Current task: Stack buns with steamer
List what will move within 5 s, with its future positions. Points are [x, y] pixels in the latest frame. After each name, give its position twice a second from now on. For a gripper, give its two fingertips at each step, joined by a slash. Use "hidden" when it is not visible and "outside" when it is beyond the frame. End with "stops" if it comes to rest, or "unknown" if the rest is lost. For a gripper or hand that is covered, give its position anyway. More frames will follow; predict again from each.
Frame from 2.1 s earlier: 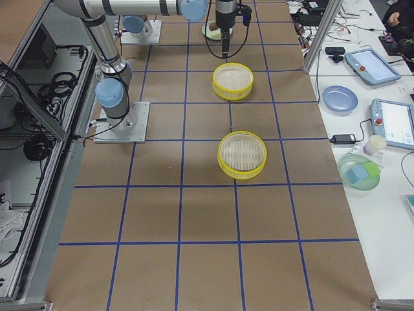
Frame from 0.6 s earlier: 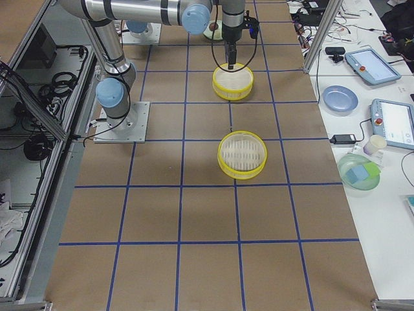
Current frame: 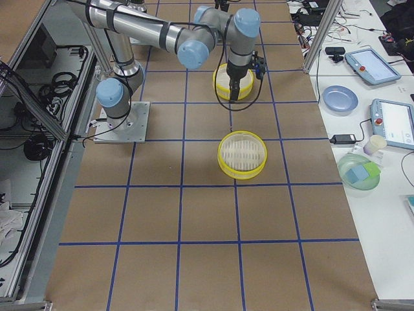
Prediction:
yellow slatted steamer tray: [242, 155] [242, 155] [242, 155] [242, 155] [242, 155] [242, 155] [242, 155] [242, 152] [242, 149] [243, 141] [244, 127]
white bun: hidden hidden [217, 32] [220, 31] [224, 28] [230, 29] [239, 41] [237, 52] [234, 63] [233, 73] [233, 79]
right gripper: [234, 100]/[234, 95] [236, 127]/[237, 121] [239, 154]/[240, 148] [242, 166]/[243, 160] [246, 174]/[246, 167] [249, 179]/[249, 173] [248, 178]/[248, 174] [249, 175]/[249, 172] [249, 172]/[249, 169] [250, 163]/[250, 160] [251, 149]/[251, 145]
left gripper: [215, 21]/[223, 23] [214, 25]/[221, 28] [213, 29]/[220, 33] [217, 28]/[223, 32] [222, 26]/[226, 29] [229, 27]/[231, 29] [238, 38]/[239, 41] [236, 49]/[239, 51] [232, 59]/[237, 60] [230, 60]/[238, 61] [231, 53]/[239, 54]

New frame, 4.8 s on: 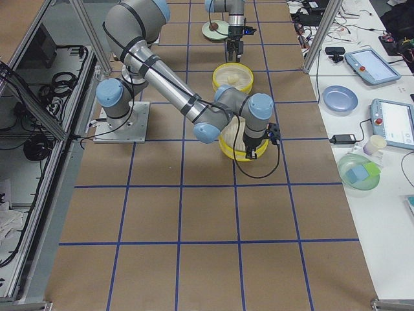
yellow slatted steamer tray: [244, 137] [244, 116] [244, 96] [243, 79] [240, 75] [236, 71] stops
right gripper: [251, 159]/[251, 155] [250, 136]/[250, 133] [250, 114]/[250, 111] [248, 95]/[248, 92] [243, 90]/[243, 87] [238, 85]/[238, 82] [236, 84]/[236, 81] [236, 85]/[236, 81] [236, 86]/[236, 81] [234, 82]/[234, 77] [232, 74]/[232, 69]
left gripper: [230, 61]/[239, 62] [232, 43]/[240, 45] [234, 24]/[241, 29] [234, 10]/[240, 16] [228, 15]/[234, 19] [222, 19]/[228, 22] [218, 21]/[225, 24] [216, 23]/[222, 26] [214, 25]/[220, 28] [216, 24]/[221, 27] [221, 22]/[226, 26]

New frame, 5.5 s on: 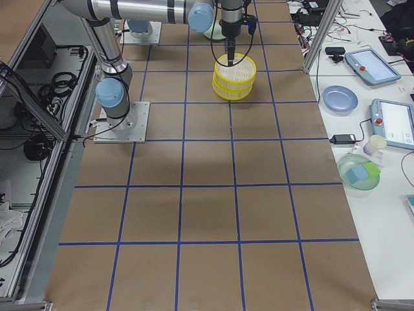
brown bun: hidden hidden [242, 33] [240, 44] [235, 53] [231, 60] stops
right gripper: [230, 66]/[230, 61] [230, 63]/[230, 58] [229, 61]/[229, 56] [229, 60]/[229, 55] [229, 60]/[229, 55] [228, 60]/[228, 55] [228, 60]/[228, 55] [227, 60]/[227, 55] [227, 59]/[227, 54] [224, 57]/[224, 52] [223, 56]/[223, 51]
left gripper: [226, 21]/[231, 24] [235, 24]/[240, 26] [241, 30]/[246, 32] [241, 40]/[246, 42] [234, 43]/[243, 43] [230, 41]/[241, 41] outside outside outside outside outside

